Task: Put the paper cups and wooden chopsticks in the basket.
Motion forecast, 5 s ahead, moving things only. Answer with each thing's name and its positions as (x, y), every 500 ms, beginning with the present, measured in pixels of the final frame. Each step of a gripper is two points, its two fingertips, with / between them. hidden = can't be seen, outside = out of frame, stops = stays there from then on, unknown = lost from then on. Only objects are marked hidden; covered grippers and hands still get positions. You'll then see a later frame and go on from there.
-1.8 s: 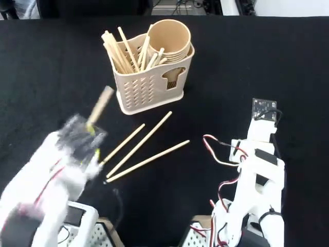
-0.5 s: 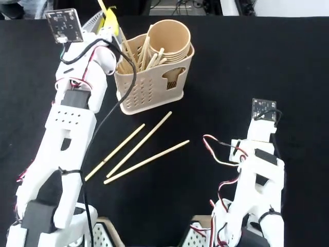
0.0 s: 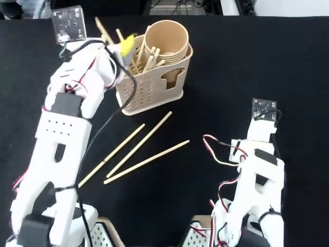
wooden chopstick: (117, 54) (124, 68) stops
wooden chopstick: (109, 157) (109, 157) hidden (109, 157) (109, 157) (107, 157) (97, 160) (75, 154) (49, 135) (70, 29) (118, 27)
wooden chopstick: (139, 145) (139, 145) (139, 145) (139, 145) (138, 144) (134, 141) (122, 146) (90, 133) (42, 99) (53, 11) (109, 9)
left gripper: (107, 35)/(134, 35) (105, 111)/(132, 118) (106, 145)/(129, 157) (109, 146)/(131, 159) (115, 141)/(134, 153) (117, 146)/(126, 153) (108, 151)/(113, 157) (79, 143)/(84, 147) (43, 113)/(50, 113) (67, 27)/(80, 25) (105, 10)/(115, 9)

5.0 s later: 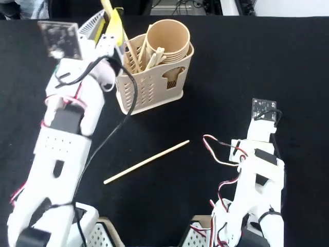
wooden chopstick: (118, 27) (127, 42) (130, 52) (132, 60) (134, 68) stops
wooden chopstick: (109, 9) (123, 26) (126, 40) (125, 53) (125, 66) stops
wooden chopstick: (147, 162) (147, 162) hidden hidden hidden hidden (148, 160) (149, 158) hidden hidden (109, 11)
left gripper: (105, 10)/(115, 9) (120, 26)/(128, 26) (133, 63)/(142, 68) (145, 107)/(156, 116) (157, 150)/(170, 164) (171, 147)/(184, 161) (181, 136)/(190, 146) (174, 116)/(179, 120) (145, 65)/(151, 67) (116, 14)/(123, 15) outside
right gripper: (251, 147)/(257, 148) (251, 147)/(257, 148) (252, 147)/(258, 148) (253, 147)/(259, 148) (255, 147)/(261, 148) (258, 149)/(265, 150) stops

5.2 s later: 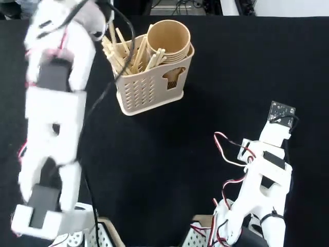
wooden chopstick: (109, 11) (110, 31) (118, 39) (126, 63) stops
left gripper: outside (100, 1)/(108, 1) (111, 6)/(118, 5) (117, 36)/(141, 37) (64, 67)/(98, 61) (50, 137)/(68, 132) (79, 157)/(86, 158) (75, 157)/(81, 158) stops
right gripper: (261, 148)/(267, 150) (261, 148)/(267, 150) (261, 148)/(267, 150) (261, 148)/(267, 150) (261, 148)/(267, 150) (245, 143)/(251, 144) (237, 143)/(243, 144) (229, 146)/(235, 146) (221, 153)/(228, 153) stops

